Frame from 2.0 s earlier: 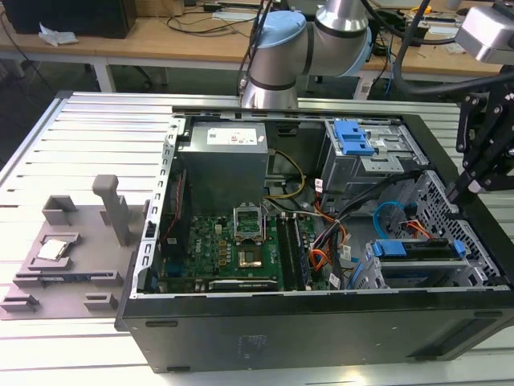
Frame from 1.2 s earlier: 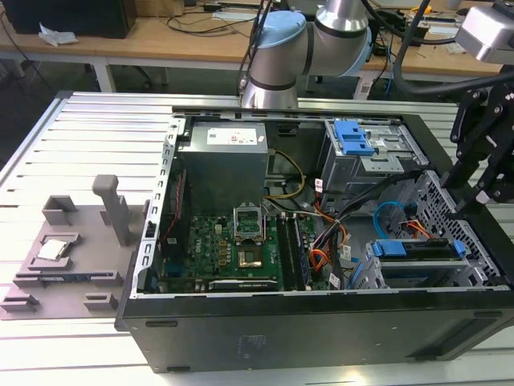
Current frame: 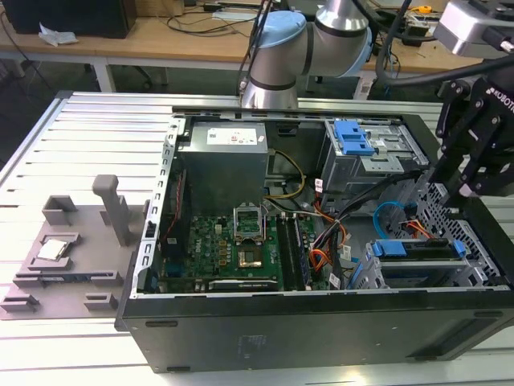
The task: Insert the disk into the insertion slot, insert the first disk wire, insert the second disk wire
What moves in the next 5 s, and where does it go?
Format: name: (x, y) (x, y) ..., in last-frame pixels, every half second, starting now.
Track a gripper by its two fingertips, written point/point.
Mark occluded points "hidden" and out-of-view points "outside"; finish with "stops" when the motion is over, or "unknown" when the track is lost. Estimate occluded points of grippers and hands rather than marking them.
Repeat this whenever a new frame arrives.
gripper: (442, 174)/(456, 194) (437, 175)/(450, 194) (434, 176)/(447, 196) (424, 180)/(436, 200) (415, 175)/(426, 194) (411, 177)/(423, 196) (409, 179)/(421, 198) (406, 183)/(421, 201) (406, 186)/(421, 204) (407, 190)/(423, 208) (408, 192)/(423, 210)

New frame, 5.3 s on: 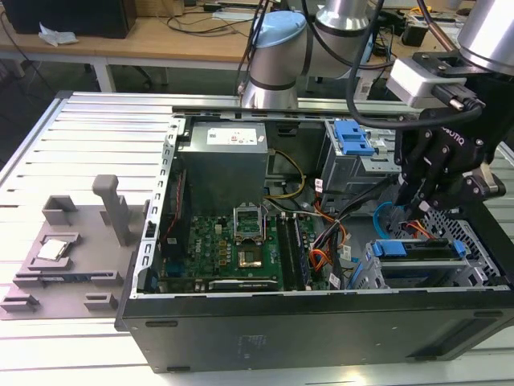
gripper: (411, 197)/(419, 206) (414, 200)/(417, 204) (416, 205)/(420, 209) (423, 217)/(427, 221) (424, 217)/(427, 221) (423, 217)/(426, 221) (423, 217)/(425, 221) (423, 217)/(425, 221) (424, 219)/(426, 223) (424, 222)/(426, 226) (426, 224)/(429, 228)

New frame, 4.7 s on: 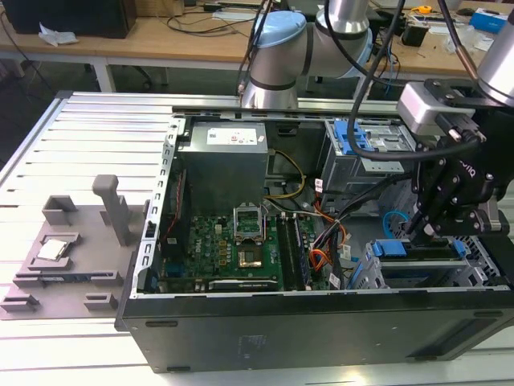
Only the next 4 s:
gripper: (424, 223)/(427, 227) (427, 224)/(429, 228) (427, 224)/(429, 228) (427, 225)/(430, 229) (427, 225)/(430, 229) (426, 227)/(429, 231) (426, 229)/(428, 233) (425, 227)/(429, 234) (431, 216)/(437, 225)

